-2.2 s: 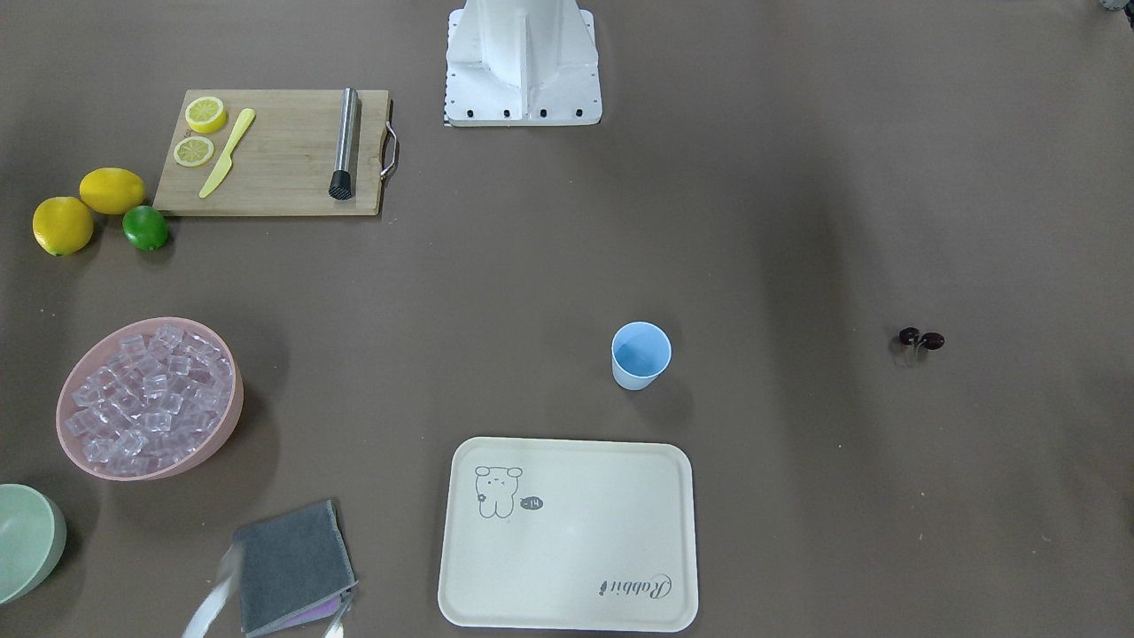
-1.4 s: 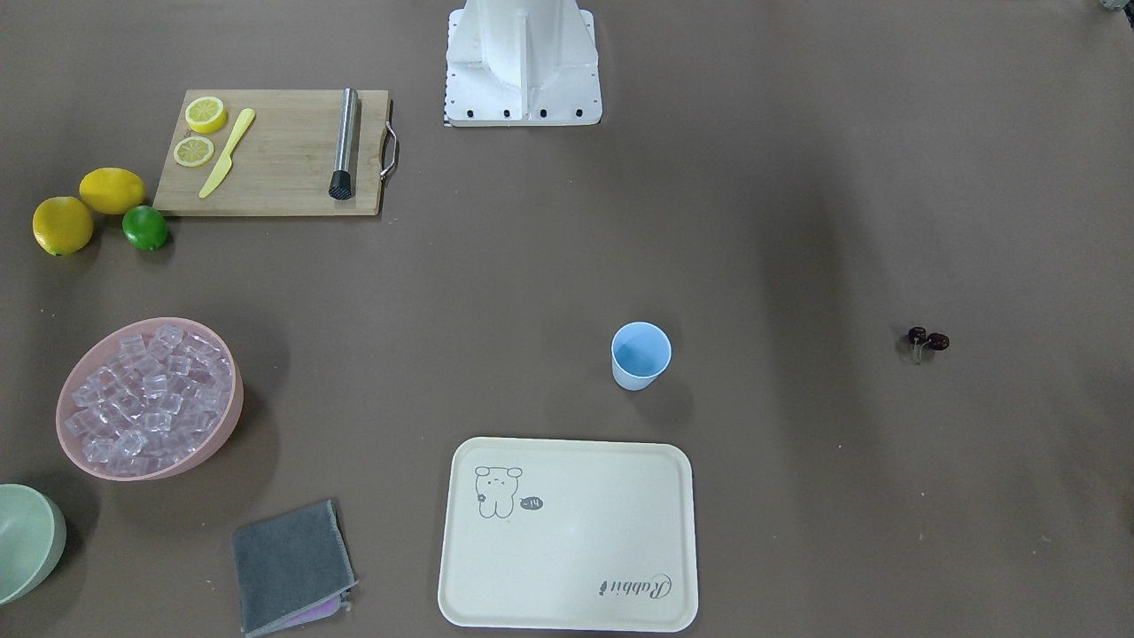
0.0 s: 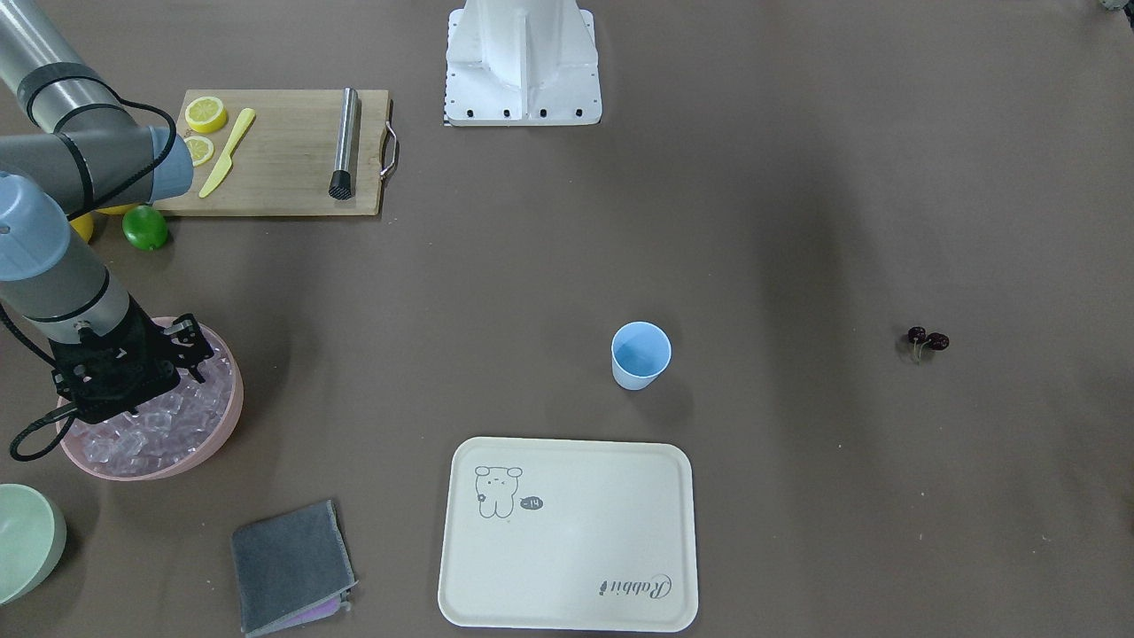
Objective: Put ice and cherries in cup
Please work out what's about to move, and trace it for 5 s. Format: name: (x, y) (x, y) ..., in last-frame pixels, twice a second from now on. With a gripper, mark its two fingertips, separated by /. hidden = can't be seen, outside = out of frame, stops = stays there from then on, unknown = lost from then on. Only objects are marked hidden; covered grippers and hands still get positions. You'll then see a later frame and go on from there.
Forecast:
clear ice cube: hidden hidden hidden hidden (287, 358) (466, 318) (565, 331) (628, 363) (639, 368) stops
robot's right gripper: (200, 379)/(136, 409) (198, 387)/(142, 412) (190, 395)/(166, 406) (183, 391)/(165, 399) (262, 356)/(242, 363) (474, 300)/(457, 304) (604, 288)/(588, 291) (630, 293)/(617, 297) (639, 310)/(632, 312) (530, 308)/(497, 322) (281, 344)/(210, 377)

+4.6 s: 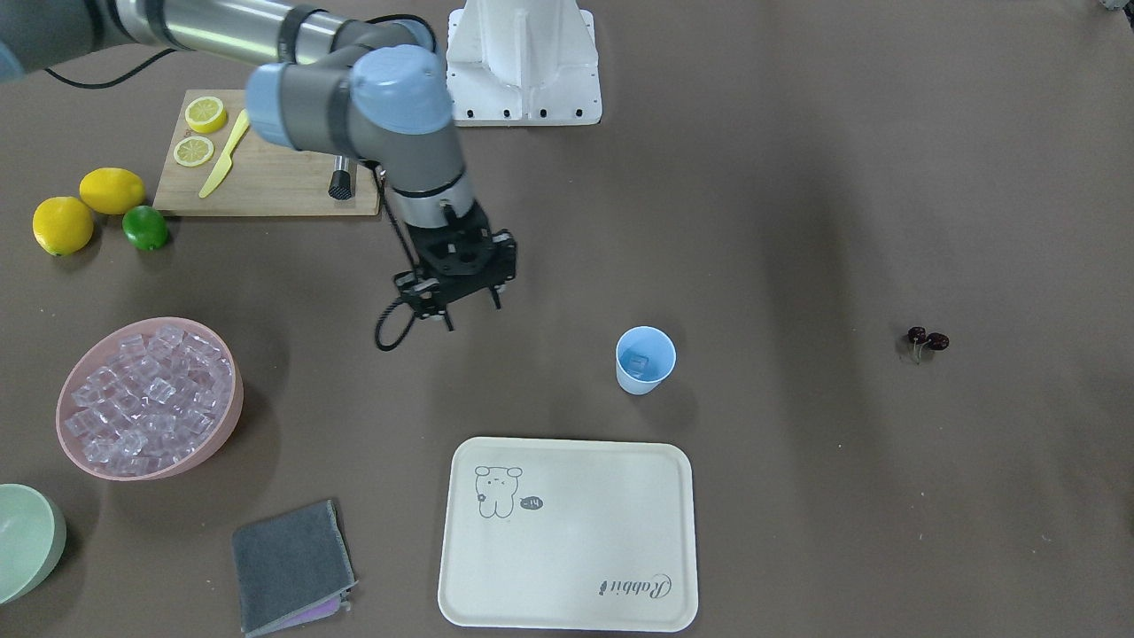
clear ice cube: (158, 422) (158, 422) (158, 422) (160, 422) (167, 422) (173, 416) (222, 398) (373, 375) (486, 365) (599, 355) (644, 357)
robot's right gripper: (505, 308)/(466, 326) (258, 350)/(185, 384) (196, 385)/(124, 416) (186, 401)/(119, 428) (188, 411)/(146, 428) (181, 420)/(160, 429) (218, 397)/(195, 407) (494, 323)/(475, 328) (625, 308)/(607, 313) (649, 331)/(631, 336) (630, 323)/(594, 335)

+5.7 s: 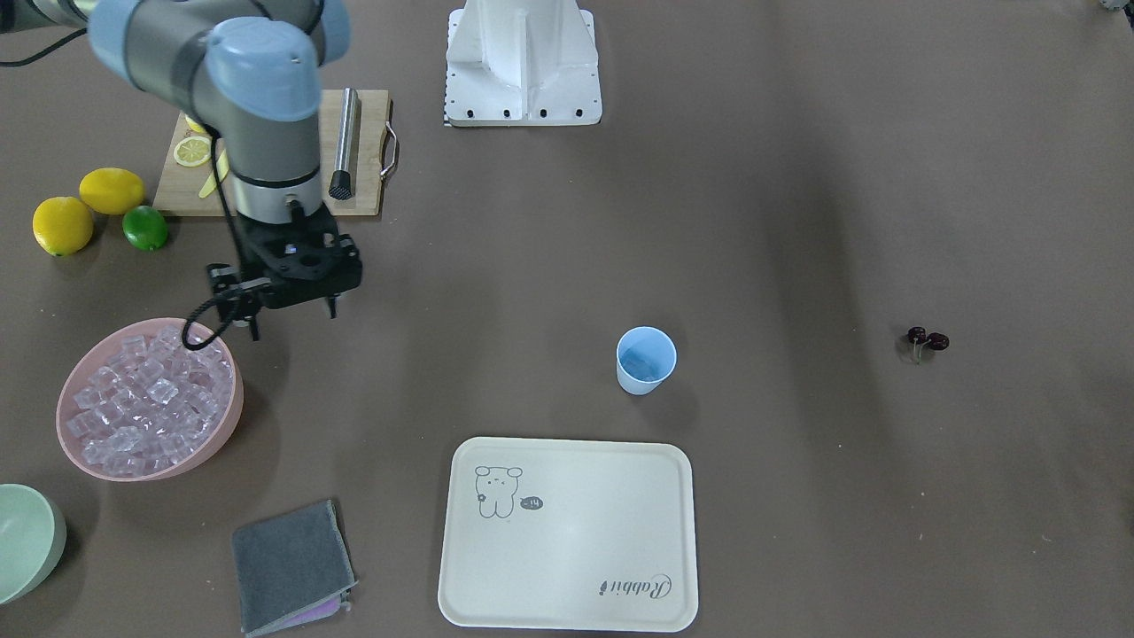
clear ice cube: (161, 392) (161, 392) hidden hidden hidden hidden hidden (468, 281) (544, 296) (619, 311) (654, 319)
robot's right gripper: (337, 315)/(269, 336) (195, 362)/(124, 382) (177, 393)/(118, 416) (184, 385)/(131, 410) (183, 386)/(149, 403) (186, 389)/(166, 399) (249, 357)/(225, 368) (487, 277)/(466, 285) (657, 272)/(638, 278) (658, 322)/(639, 328) (663, 317)/(643, 322)

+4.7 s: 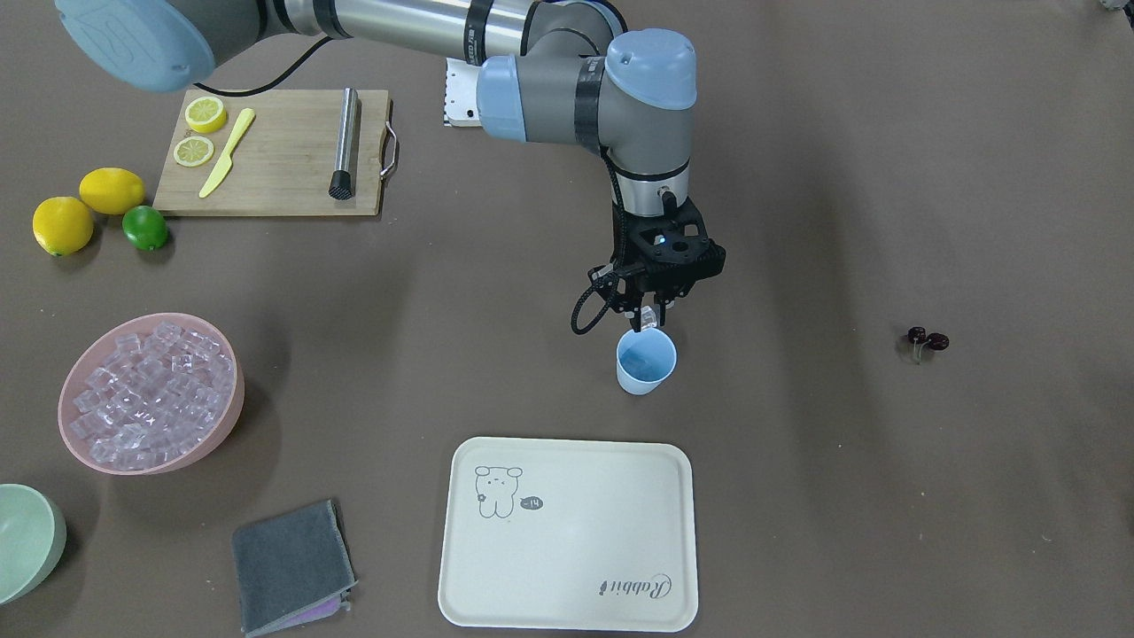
robot's right gripper: (657, 323)/(638, 328) (667, 315)/(644, 322) (665, 317)/(655, 320) (684, 288)/(645, 298) (691, 280)/(636, 283) (697, 295)/(638, 291) (708, 300)/(649, 301) (695, 307)/(641, 311) (684, 308)/(660, 310) (685, 312)/(654, 315) (686, 316)/(647, 321)

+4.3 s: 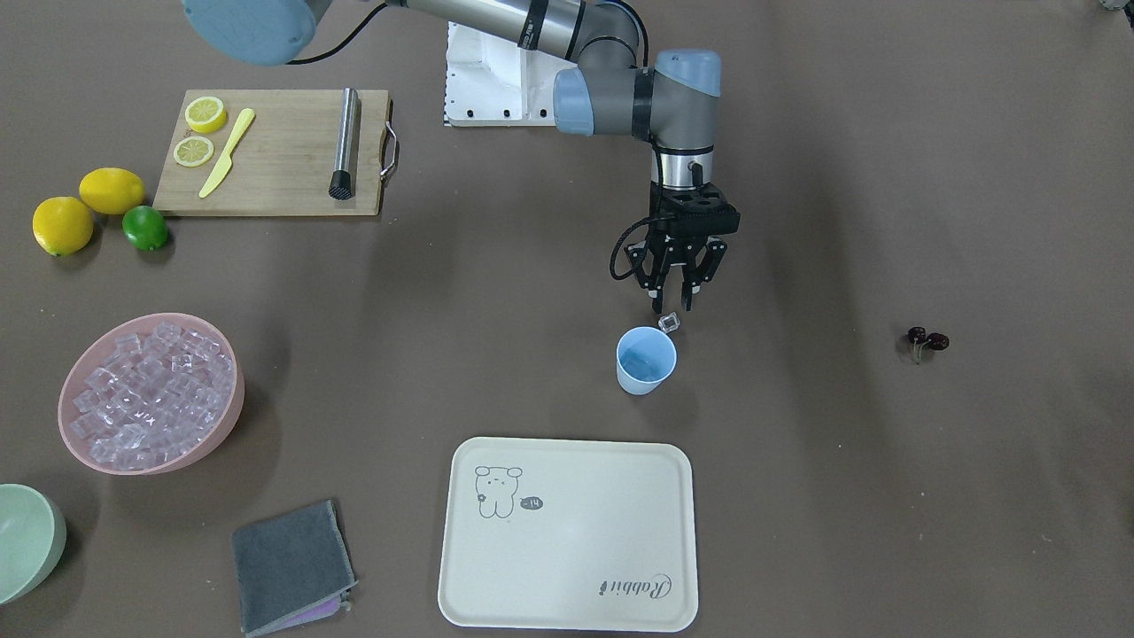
clear ice cube: (668, 323) (668, 323) (668, 323) (674, 320) (698, 308) (722, 295) (706, 308) (678, 328) (649, 349) (644, 354) (640, 358)
robot's right gripper: (683, 310)/(660, 313) (685, 314)/(650, 318) (685, 318)/(647, 322) (683, 319)/(653, 323) (683, 317)/(667, 319) (731, 289)/(713, 293) (688, 336)/(669, 338) (659, 360)/(639, 360) (659, 346)/(639, 347) (676, 336)/(625, 341) (597, 310)/(524, 327)

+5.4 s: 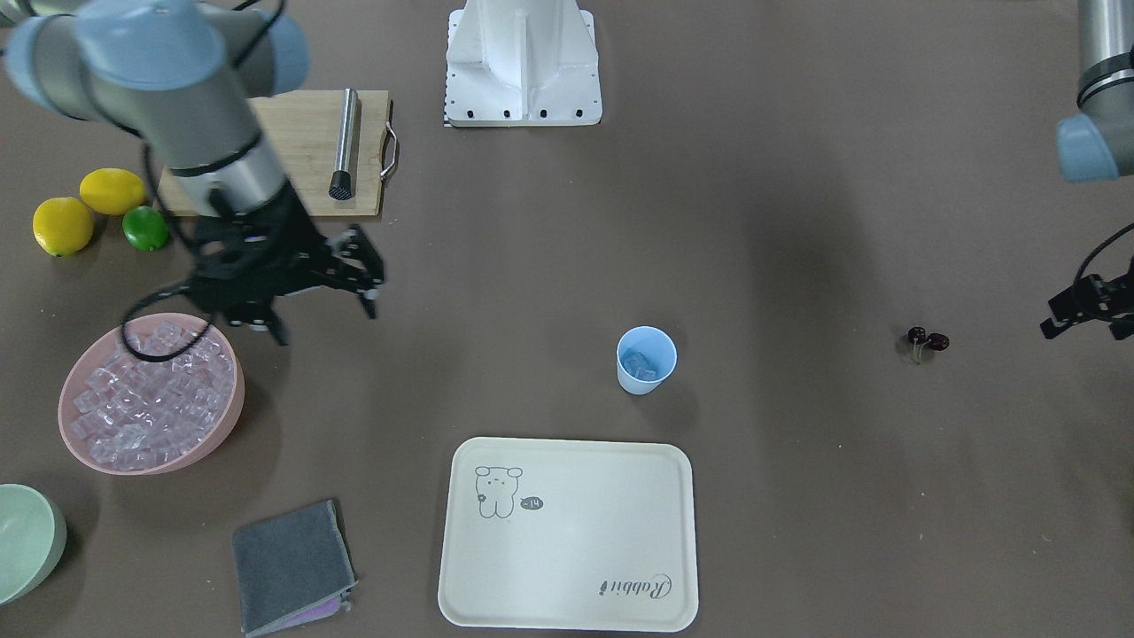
robot's left gripper: (1115, 334)/(1050, 332) (1014, 348)/(952, 344) (991, 348)/(929, 343) (983, 350)/(922, 346) (967, 350)/(910, 344) (953, 350)/(906, 344) (932, 351)/(917, 349) (937, 363)/(921, 361) (903, 405)/(885, 407) (730, 388)/(714, 395) (665, 362)/(650, 370)
robot's right gripper: (373, 316)/(293, 341) (17, 304)/outside outside outside stops

